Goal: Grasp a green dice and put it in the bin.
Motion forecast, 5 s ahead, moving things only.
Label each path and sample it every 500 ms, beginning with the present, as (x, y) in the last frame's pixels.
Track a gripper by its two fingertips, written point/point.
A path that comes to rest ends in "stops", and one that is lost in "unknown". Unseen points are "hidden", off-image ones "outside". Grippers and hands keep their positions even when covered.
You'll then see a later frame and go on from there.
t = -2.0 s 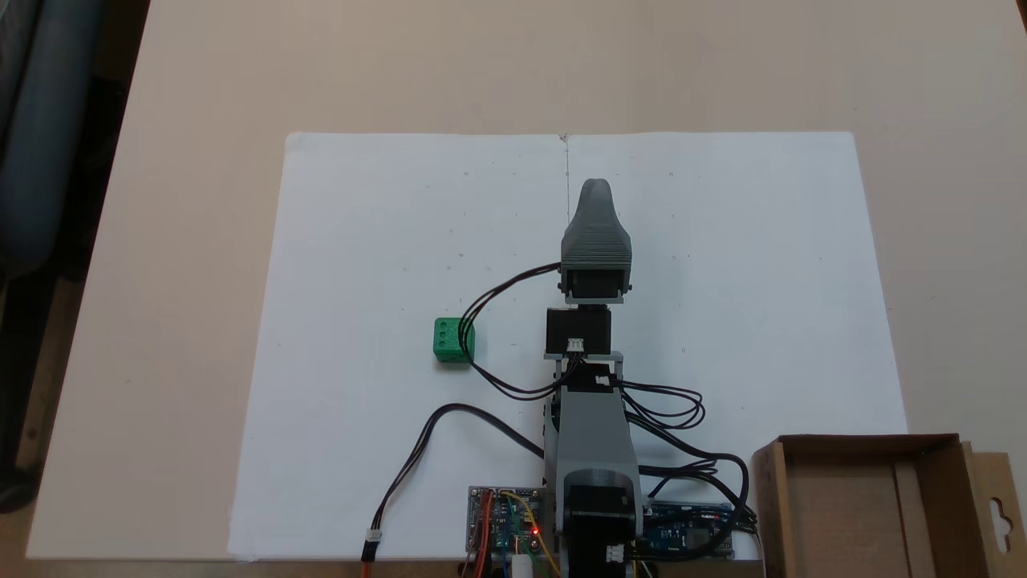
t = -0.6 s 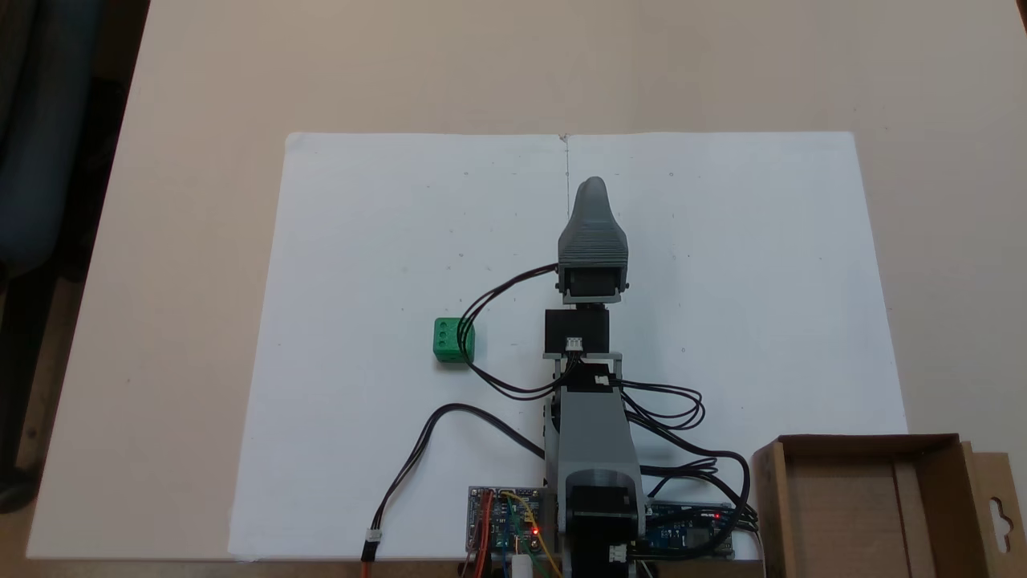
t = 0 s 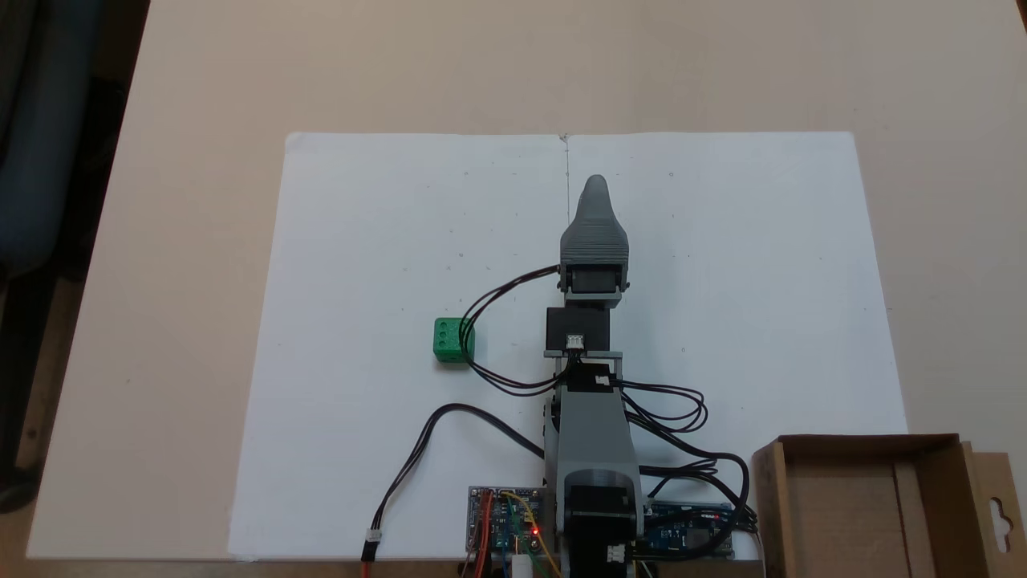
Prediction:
gripper: (590, 189)/(585, 199) (577, 106)/(573, 151) (574, 75)/(563, 140) (572, 197)/(560, 262) (511, 212)/(513, 277) (465, 226)/(468, 290) (470, 231)/(458, 290) (422, 233)/(415, 294) (414, 263)/(413, 322) (461, 290)/(456, 346) (460, 283)/(446, 338)

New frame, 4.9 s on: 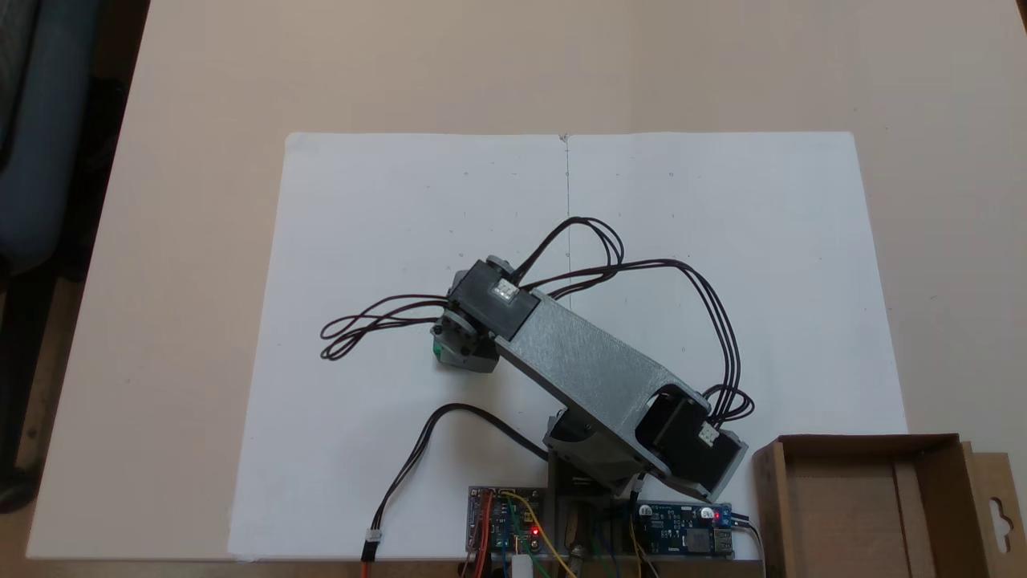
gripper: (461, 284)/(448, 339) (452, 280)/(438, 333) (449, 291)/(438, 344) (444, 300)/(435, 353) (443, 305)/(434, 357) (440, 303)/(431, 355) (444, 313)/(436, 363) (441, 324)/(434, 365) (443, 342)/(439, 368) (418, 253)/(410, 281) (568, 158)/(554, 184)

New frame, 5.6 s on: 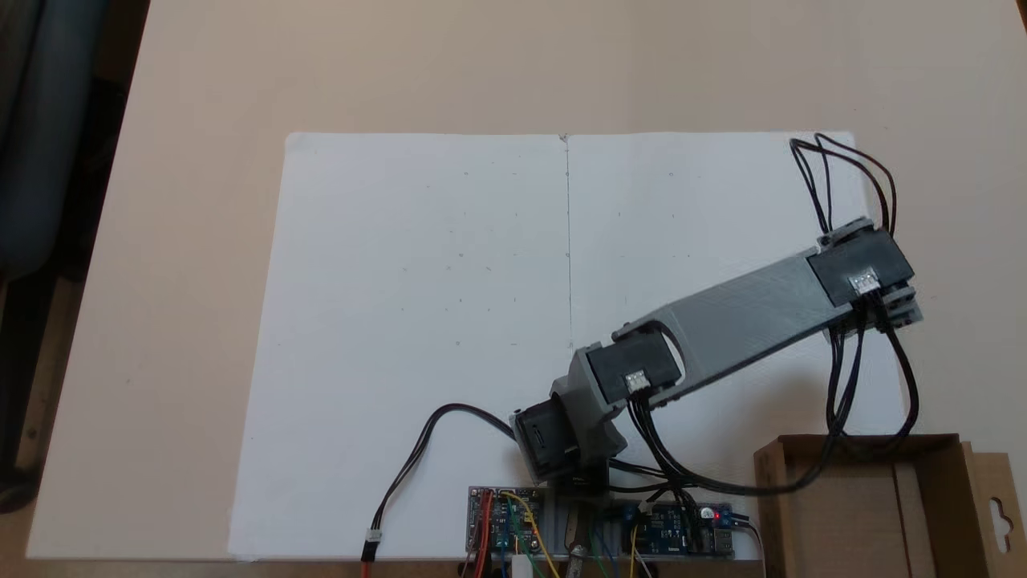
gripper: (896, 278)/(862, 291) (933, 461)/(892, 463) (951, 464)/(877, 468) (940, 285)/(870, 316) (648, 50)/(625, 115) (586, 33)/(569, 94) (615, 53)/(596, 101) (597, 145)/(586, 185) (591, 194)/(580, 224) (598, 190)/(586, 198) (602, 203)/(589, 197)

